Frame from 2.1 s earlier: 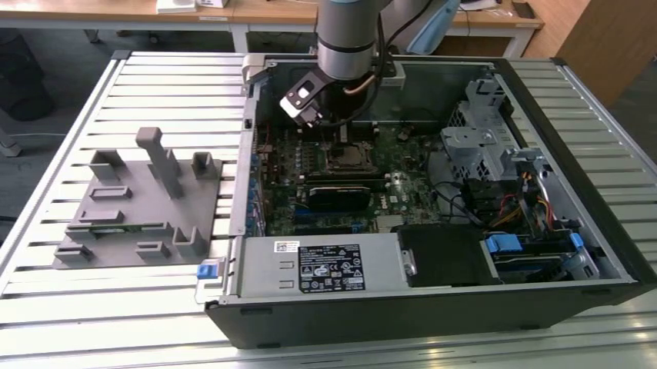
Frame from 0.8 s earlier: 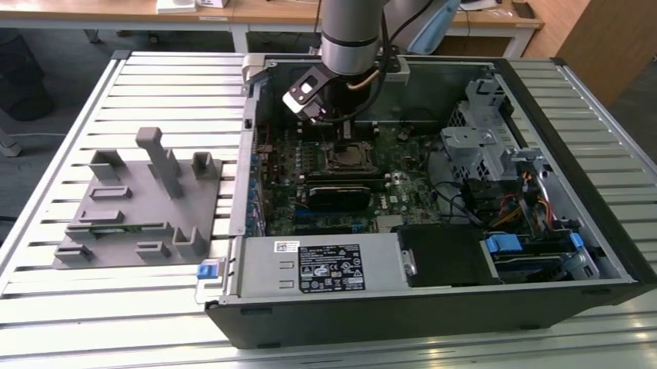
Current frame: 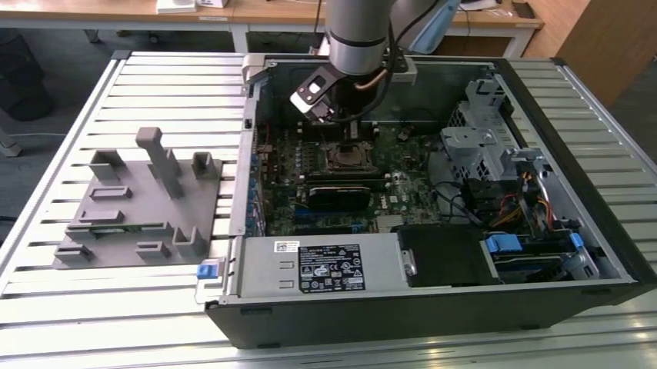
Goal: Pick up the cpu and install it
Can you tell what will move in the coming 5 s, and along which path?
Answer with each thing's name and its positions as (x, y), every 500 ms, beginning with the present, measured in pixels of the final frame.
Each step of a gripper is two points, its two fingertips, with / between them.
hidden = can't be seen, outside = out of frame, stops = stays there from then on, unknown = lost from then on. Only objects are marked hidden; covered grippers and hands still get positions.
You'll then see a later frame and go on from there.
gripper: (346, 153)/(346, 153) (348, 153)/(348, 153) (349, 153)/(349, 153) (350, 152)/(350, 152) (350, 149)/(350, 149) (351, 144)/(351, 143) (352, 137)/(352, 137) (353, 131)/(353, 131) stops

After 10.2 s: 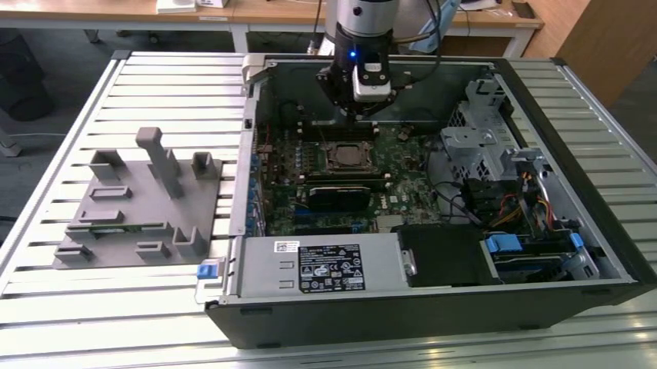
gripper: (351, 130)/(351, 129) (351, 130)/(351, 130) (351, 130)/(351, 130) (351, 130)/(350, 130) (350, 130)/(350, 130) (350, 130)/(350, 130) (350, 130)/(350, 130) (344, 130)/(344, 130) (335, 131)/(335, 131) (327, 131)/(326, 131) (320, 131)/(319, 131)

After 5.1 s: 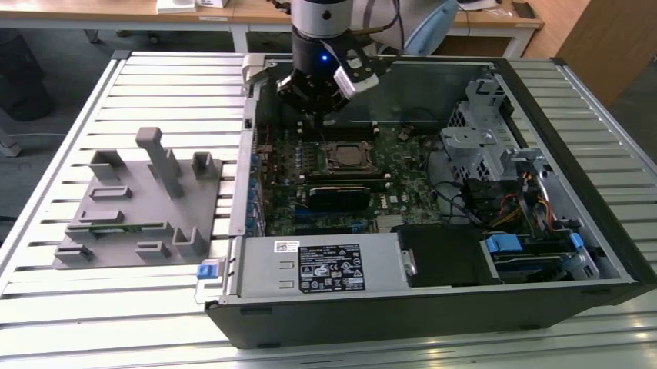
metal CPU socket lever: (322, 135) (322, 135) (322, 135) (322, 135) (322, 135) (322, 135) (322, 135) (324, 135) (329, 134) (341, 135) (343, 135)
gripper: (318, 131)/(318, 131) (313, 131)/(313, 131) (311, 129)/(311, 129) (311, 128)/(311, 128) (311, 126)/(310, 126) (311, 125)/(310, 125) (311, 125)/(311, 125) (316, 125)/(316, 125) (325, 124)/(325, 125) (332, 125)/(331, 125) (333, 125)/(333, 125)

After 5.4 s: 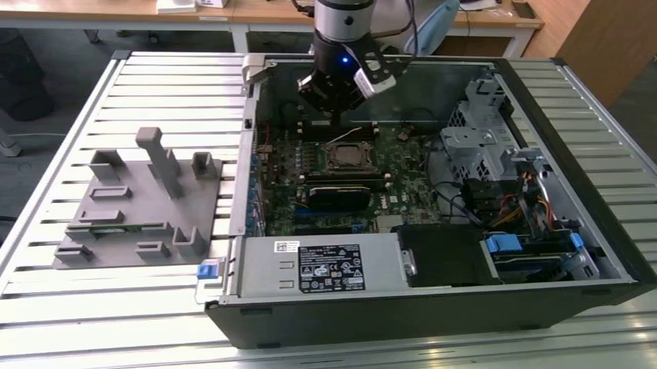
gripper: (334, 127)/(334, 127) (337, 129)/(337, 129) (340, 129)/(340, 129) (343, 129)/(342, 129) (345, 130)/(344, 130) (346, 130)/(346, 130) (348, 131)/(348, 131) (350, 131)/(349, 131) stops

